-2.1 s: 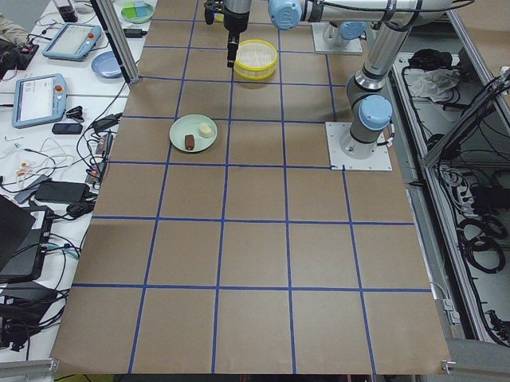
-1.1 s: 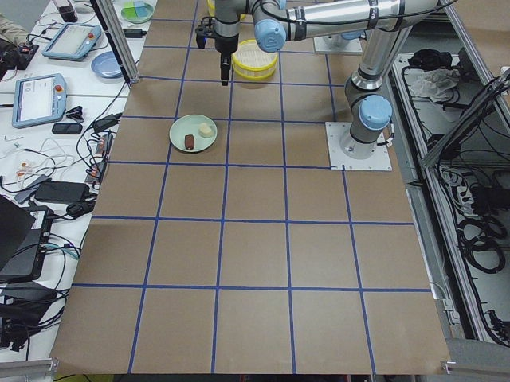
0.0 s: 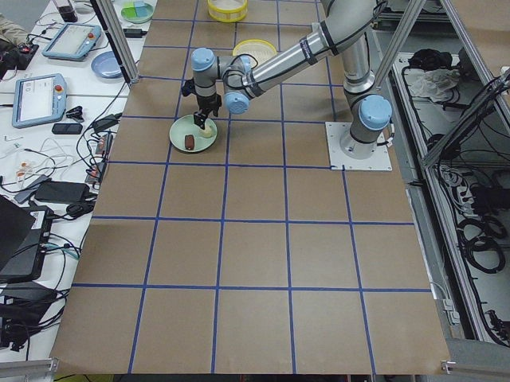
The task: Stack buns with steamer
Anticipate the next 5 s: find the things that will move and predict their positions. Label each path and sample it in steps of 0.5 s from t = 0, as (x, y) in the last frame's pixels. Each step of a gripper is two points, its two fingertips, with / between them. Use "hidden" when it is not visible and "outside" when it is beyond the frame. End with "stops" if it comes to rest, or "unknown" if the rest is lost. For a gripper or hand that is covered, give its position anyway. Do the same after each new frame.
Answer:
white bun: (206, 130) (204, 126) (202, 123) (203, 115) (220, 89) (237, 63) hidden hidden hidden hidden hidden
yellow steamer tier: (228, 7) (228, 7) (228, 7) (228, 7) (228, 7) (228, 7) (234, 6) (242, 7) (249, 9) (254, 13) (255, 25)
left gripper: (202, 130)/(208, 124) (201, 127)/(206, 121) (200, 124)/(204, 119) (201, 117)/(205, 112) (218, 90)/(222, 85) (235, 64)/(239, 59) (245, 58)/(248, 53) (247, 61)/(250, 56) (245, 62)/(247, 56) (238, 69)/(241, 63) (218, 96)/(222, 90)

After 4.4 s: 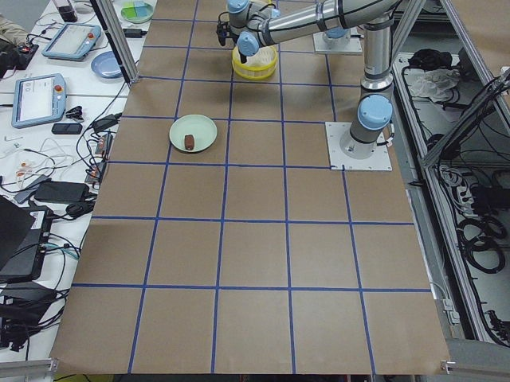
brown bun: (190, 142) (190, 142) (190, 142) (190, 142) (189, 142) (188, 141) (203, 111) (219, 79) (234, 47) (245, 46) (254, 53)
yellow steamer tier: (254, 10) (255, 22) (256, 35) (256, 45) stops
left gripper: (243, 63)/(245, 56) (223, 89)/(226, 83) (204, 115)/(207, 109) (187, 137)/(191, 132) (187, 141)/(190, 135) (186, 145)/(190, 138) (202, 115)/(204, 109) (218, 83)/(221, 77) (235, 51)/(237, 44) (248, 45)/(245, 39) (257, 46)/(249, 42)

